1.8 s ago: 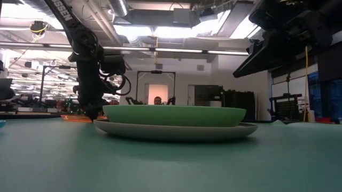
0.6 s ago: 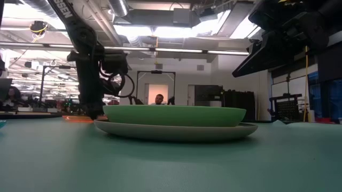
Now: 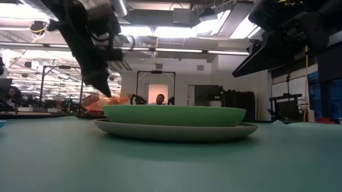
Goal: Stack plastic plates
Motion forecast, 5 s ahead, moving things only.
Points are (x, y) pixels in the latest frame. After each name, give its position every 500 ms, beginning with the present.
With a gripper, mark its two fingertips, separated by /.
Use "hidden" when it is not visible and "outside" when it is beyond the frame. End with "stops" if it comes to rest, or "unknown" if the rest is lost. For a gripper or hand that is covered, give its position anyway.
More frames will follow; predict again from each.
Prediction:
translucent orange plate: (106, 103) (126, 90) (137, 88) (148, 86) hidden hidden hidden hidden hidden hidden hidden
robot's left gripper: (109, 96)/(109, 96) (120, 75)/(120, 75) (131, 36)/(131, 36) (134, 67)/(134, 67) (137, 70)/(134, 69) (120, 65)/(113, 63) (120, 65)/(114, 63) stops
robot's right gripper: (240, 70)/(235, 72) (240, 70)/(235, 72) (240, 69)/(235, 72) (240, 69)/(235, 72) (241, 69)/(236, 72) (311, 88)/(301, 96) outside outside outside outside (319, 83)/(319, 83)

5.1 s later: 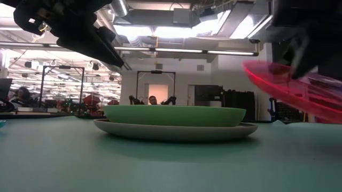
translucent pink plate: (307, 92) (201, 62) (177, 82) (166, 90) hidden hidden hidden hidden hidden hidden hidden
translucent blue plate: (1, 124) (1, 124) (1, 124) (1, 124) (1, 124) (1, 124) (5, 126) (7, 128) (7, 128) (49, 109) (101, 86)
robot's left gripper: (122, 64)/(116, 63) (121, 58)/(115, 55) (93, 60)/(85, 56) (77, 65)/(68, 59) (10, 100)/outside outside outside outside outside outside (61, 69)/(61, 69)
robot's right gripper: (295, 75)/(295, 75) (222, 53)/(222, 53) (200, 70)/(200, 70) (190, 81)/(190, 82) (188, 79)/(192, 85) (192, 83)/(194, 89) (195, 88)/(198, 93) (195, 88)/(198, 93) (196, 89)/(198, 93) (200, 92)/(202, 96) (221, 85)/(221, 88)

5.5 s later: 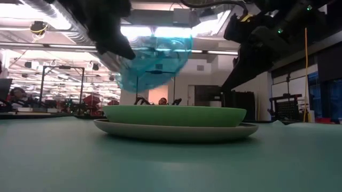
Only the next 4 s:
translucent blue plate: (153, 62) (155, 76) (157, 91) (151, 103) (149, 106) stops
robot's left gripper: (133, 57)/(133, 57) (137, 88)/(137, 88) (136, 91)/(136, 91) (134, 73)/(134, 71) (125, 31)/(122, 29) (98, 44)/(97, 44) (88, 39)/(88, 39) (86, 42)/(86, 42) (88, 44)/(88, 44)
robot's right gripper: (224, 85)/(223, 87) (227, 88)/(226, 90) (227, 88)/(226, 90) (229, 87)/(227, 89) (236, 41)/(233, 44) (265, 20)/(264, 21) (278, 33)/(277, 34) (278, 47)/(278, 47) (278, 47)/(278, 47)

